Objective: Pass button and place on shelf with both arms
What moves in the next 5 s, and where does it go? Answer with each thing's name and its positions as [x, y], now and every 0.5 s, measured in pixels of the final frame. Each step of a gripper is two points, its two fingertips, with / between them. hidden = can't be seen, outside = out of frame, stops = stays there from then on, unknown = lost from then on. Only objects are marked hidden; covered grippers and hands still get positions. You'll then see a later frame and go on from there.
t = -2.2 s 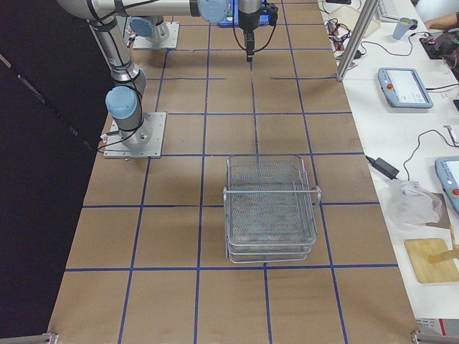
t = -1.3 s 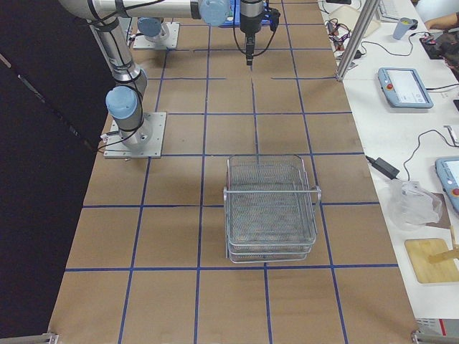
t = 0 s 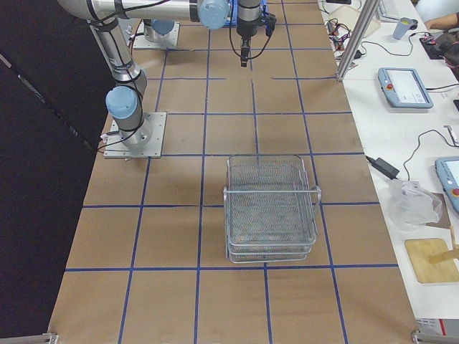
robot's left gripper: [248, 4]/[251, 11] [249, 7]/[251, 13] [250, 7]/[251, 11] [249, 8]/[251, 8] [250, 14]/[255, 13] [247, 23]/[256, 21] [242, 16]/[252, 15] [243, 13]/[253, 11] [242, 11]/[252, 9] stops
robot's right gripper: [245, 52]/[243, 67] [246, 52]/[244, 67] [246, 52]/[245, 67] [248, 50]/[248, 65] [246, 45]/[253, 61] [243, 37]/[258, 51] [237, 35]/[258, 44] [223, 25]/[246, 28] [226, 14]/[250, 13] [232, 16]/[255, 17] [228, 19]/[251, 21]

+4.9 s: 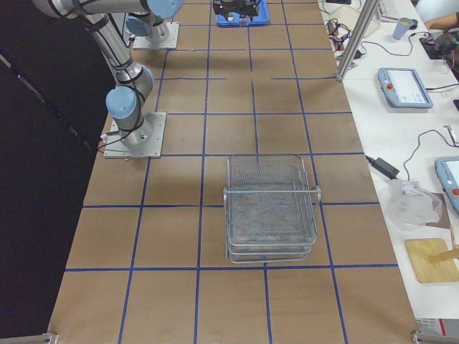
red push button with blue base: [243, 19] [242, 18] [241, 17] [241, 16] [241, 17] [243, 22] [255, 56] [265, 119] [266, 155] [266, 166] [266, 167]
robot's left gripper: [241, 9]/[251, 8] [239, 8]/[249, 6] [238, 7]/[248, 6] [238, 7]/[248, 5] [237, 5]/[248, 4] [233, 2]/outside outside [255, 12]/[272, 4] [253, 9]/[262, 11] outside/[251, 7] outside/[249, 6]
robot's right gripper: [229, 19]/[252, 20] [227, 20]/[250, 21] [228, 18]/[249, 19] [230, 17]/[248, 18] [238, 19]/[247, 19] [239, 19]/[247, 19] [252, 57]/[260, 58] [264, 128]/[272, 129] [262, 162]/[270, 163] [259, 174]/[268, 175] [253, 162]/[276, 167]

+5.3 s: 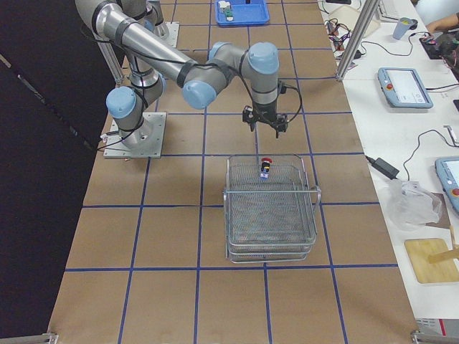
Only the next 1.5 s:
robot's right gripper: [254, 129]/[277, 136] [260, 71]/[280, 76] [266, 41]/[278, 51] [260, 47]/[261, 61]

